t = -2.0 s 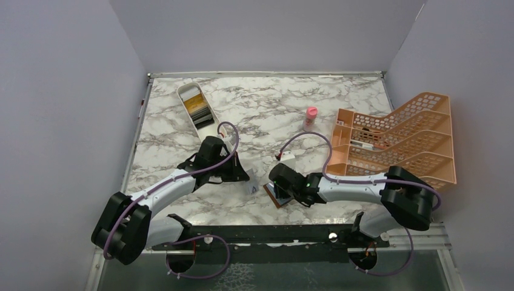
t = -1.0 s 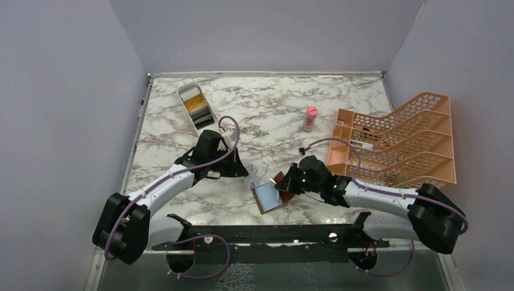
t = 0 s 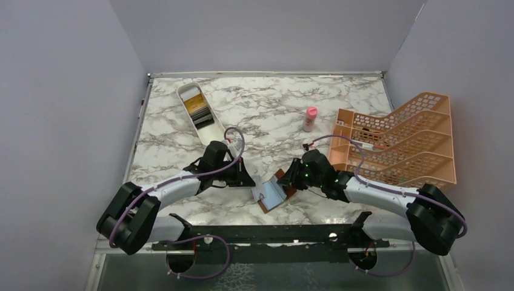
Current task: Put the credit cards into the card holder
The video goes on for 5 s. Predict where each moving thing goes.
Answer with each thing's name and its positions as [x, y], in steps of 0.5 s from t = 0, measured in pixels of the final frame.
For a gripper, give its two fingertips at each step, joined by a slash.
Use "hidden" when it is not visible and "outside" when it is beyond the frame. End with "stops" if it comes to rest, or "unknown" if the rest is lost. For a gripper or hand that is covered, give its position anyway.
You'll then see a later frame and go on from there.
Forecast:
robot's right gripper: [279, 181]/[281, 182] [296, 182]/[303, 182] [278, 188]/[283, 187] [261, 204]/[266, 202] [263, 199]/[270, 196] [267, 198]/[273, 196] [269, 196]/[275, 194] [271, 188]/[278, 184] [264, 194]/[270, 188] stops

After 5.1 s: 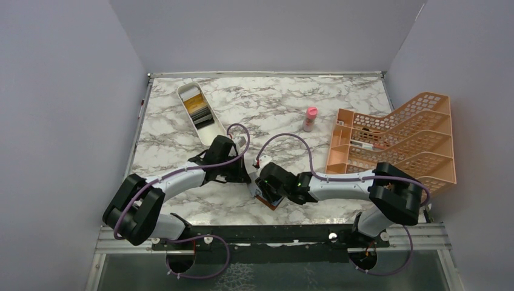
silver credit card: [254, 185] [251, 180] [249, 179] [249, 178] [255, 184] [260, 182] [265, 183] [268, 184] [271, 186] [271, 188] [267, 192]
robot's left gripper: [250, 180]/[250, 180] [248, 175]/[248, 175] [246, 174]/[246, 174] [247, 175]/[247, 175] [253, 179]/[253, 179] [257, 180]/[257, 180] [262, 177]/[262, 177] [268, 176]/[268, 176] [270, 177]/[270, 177] [265, 174]/[265, 174] [261, 185]/[261, 185]
robot's right gripper: [264, 195]/[270, 189] [266, 192]/[266, 192] [266, 192]/[266, 192] [266, 185]/[266, 185] [269, 185]/[269, 185] [270, 184]/[270, 184] [268, 181]/[282, 178] [275, 184]/[294, 178] [287, 185]/[292, 183] [286, 195]/[286, 195] [284, 195]/[285, 195]

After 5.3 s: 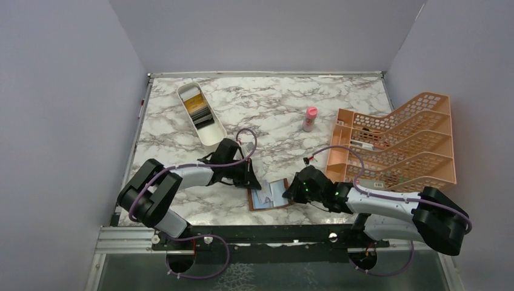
robot's left gripper: [261, 187]/[261, 187] [262, 186]/[262, 186] [264, 187]/[264, 187] [266, 190]/[266, 190] [268, 190]/[268, 190] [268, 189]/[268, 189] [266, 191]/[266, 191] [269, 190]/[269, 190] [267, 186]/[271, 185] [261, 183]/[268, 182] [260, 179]/[268, 179]

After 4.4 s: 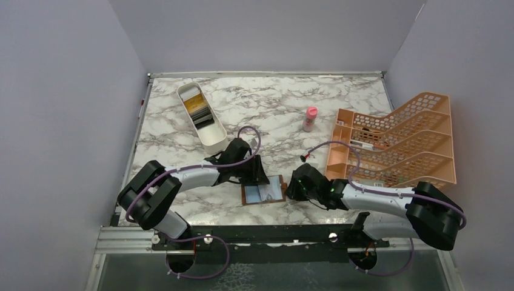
brown card holder with blue sleeves: [263, 191] [262, 189] [263, 191] [265, 192] [265, 192] [265, 192] [267, 192] [267, 191] [269, 191] [273, 193] [277, 195]
silver credit card: [268, 191] [266, 190] [267, 191] [269, 193] [271, 194] [273, 194] [276, 194] [277, 192] [278, 192] [281, 195] [283, 199]
robot's left gripper: [262, 183]/[269, 182] [259, 181]/[267, 180] [261, 178]/[270, 178] [259, 179]/[267, 179] [263, 185]/[271, 185] [271, 188]/[279, 188] [267, 184]/[275, 184] [244, 185]/[253, 184] [256, 186]/[259, 186] [261, 184]/[264, 183] [265, 186]/[265, 186]
robot's right gripper: [286, 193]/[290, 193] [286, 192]/[290, 192] [280, 187]/[287, 187] [284, 191]/[289, 191] [284, 191]/[288, 191] [284, 191]/[289, 191] [287, 187]/[292, 187] [287, 184]/[292, 184] [287, 184]/[292, 184] [279, 179]/[286, 179] [271, 188]/[278, 188]

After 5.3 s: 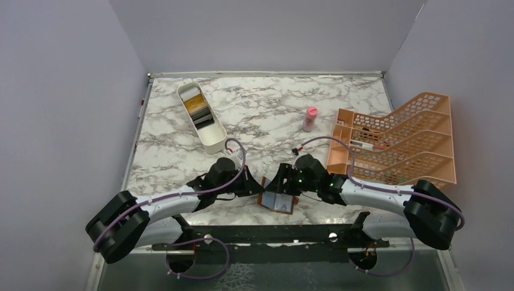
brown card holder with blue sleeves: [278, 197] [274, 192] [274, 192] [274, 192] [272, 191] [270, 192] stops
robot's left gripper: [264, 189]/[264, 189] [261, 187]/[261, 187] [261, 186]/[261, 186] [261, 186]/[261, 186] [258, 187]/[260, 186] [251, 183]/[256, 182] [236, 139]/[247, 141] [198, 111]/[209, 116] [186, 85]/[196, 93] [191, 90]/[199, 98] [189, 92]/[196, 99]
robot's right gripper: [266, 189]/[277, 191] [263, 194]/[272, 196] [267, 195]/[273, 196] [275, 193]/[282, 193] [285, 187]/[293, 187] [278, 186]/[281, 186] [281, 190]/[284, 190] [279, 192]/[282, 191] stops

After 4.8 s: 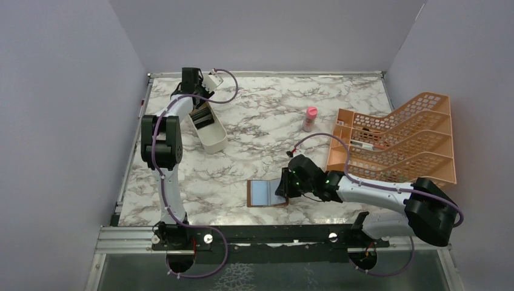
gold credit card: [194, 103] [194, 103] [194, 103] [195, 102] [196, 100] [197, 98] [214, 93] [245, 142] [257, 178] [262, 188] [264, 190]
robot's left gripper: [190, 93]/[196, 100] [191, 95]/[194, 98] [191, 94]/[193, 97] [191, 94]/[191, 94] [195, 96]/[195, 96] [197, 87]/[197, 87] [213, 90]/[213, 90] [242, 137]/[242, 137] [257, 173]/[257, 173] [260, 183]/[260, 183] [261, 185]/[261, 185]
robot's right gripper: [276, 193]/[279, 192] [275, 193]/[278, 192] [275, 193]/[278, 193] [274, 193]/[277, 193] [274, 194]/[277, 194] [272, 193]/[275, 192] [273, 192]/[276, 191] [283, 189]/[286, 189] stops

